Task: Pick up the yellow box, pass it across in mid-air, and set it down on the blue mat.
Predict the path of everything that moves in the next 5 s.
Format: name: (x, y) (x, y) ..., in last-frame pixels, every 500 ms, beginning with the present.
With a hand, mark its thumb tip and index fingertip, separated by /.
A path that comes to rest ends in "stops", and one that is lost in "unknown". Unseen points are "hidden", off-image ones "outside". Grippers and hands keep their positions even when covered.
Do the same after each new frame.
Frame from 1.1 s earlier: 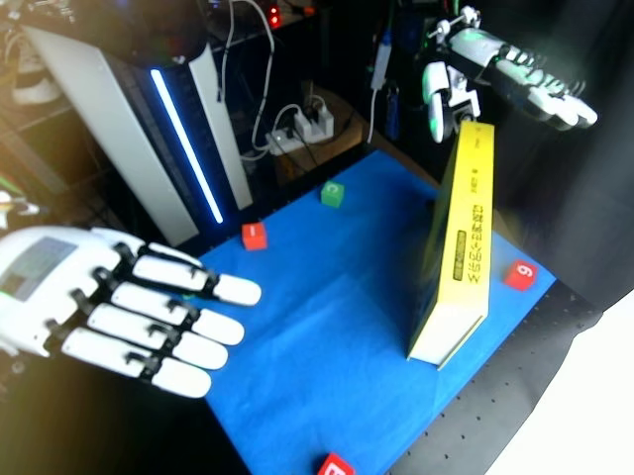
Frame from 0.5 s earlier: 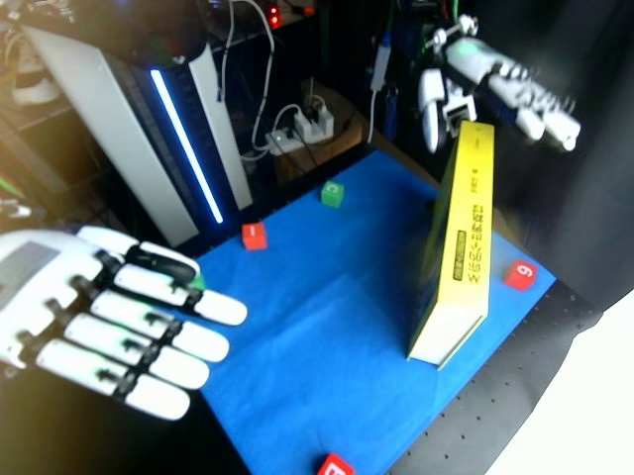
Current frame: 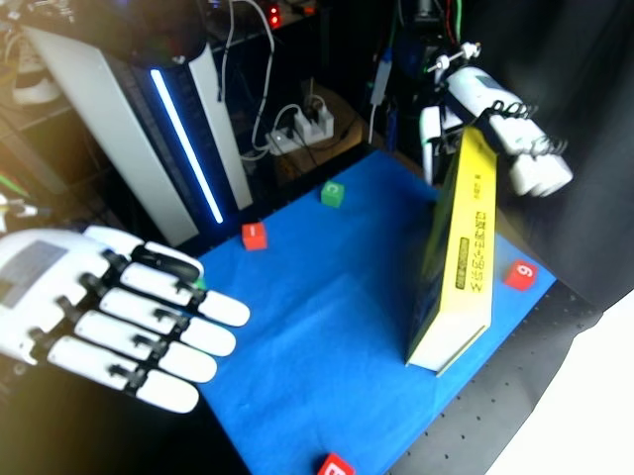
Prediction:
yellow box: (454, 252) (430, 241) (406, 229) (381, 233) (357, 242) (332, 250) (343, 249) (340, 259) (322, 278) (293, 306) (294, 326)
left robot hand: (201, 273)/(247, 316) (200, 274)/(246, 308) (199, 275)/(246, 301) (213, 273)/(264, 295) (230, 271)/(286, 289) (248, 269)/(309, 283) (259, 259)/(323, 266) (252, 256)/(314, 269) (228, 265)/(285, 292) (195, 298)/(249, 347) (194, 311)/(252, 395)
right robot hand: (429, 182)/(521, 190) (419, 169)/(488, 176) (408, 156)/(455, 161) (392, 152)/(431, 166) (374, 150)/(409, 176) (357, 147)/(387, 185) (365, 142)/(394, 181) (372, 147)/(436, 162) (386, 154)/(499, 133) (420, 144)/(542, 105) (417, 141)/(541, 108)

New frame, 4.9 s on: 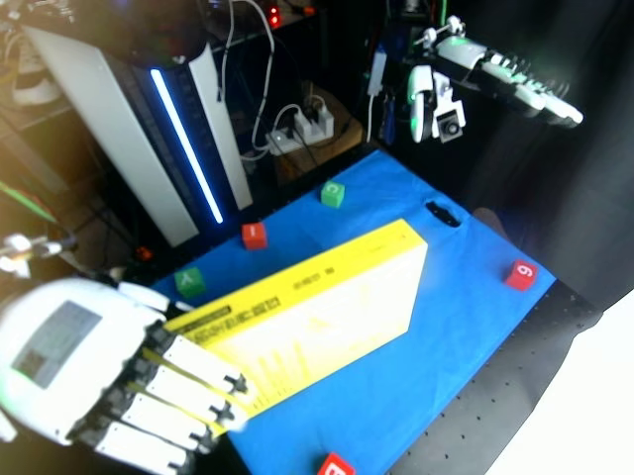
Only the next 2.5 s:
left robot hand: (192, 311)/(250, 395) (203, 313)/(263, 394) (213, 316)/(276, 393) (219, 313)/(283, 380) (199, 285)/(260, 315) (163, 239)/(225, 250)
right robot hand: (417, 141)/(541, 108) (416, 141)/(540, 109) (416, 141)/(539, 111) (416, 141)/(539, 111) (425, 136)/(547, 101) (446, 123)/(580, 68)

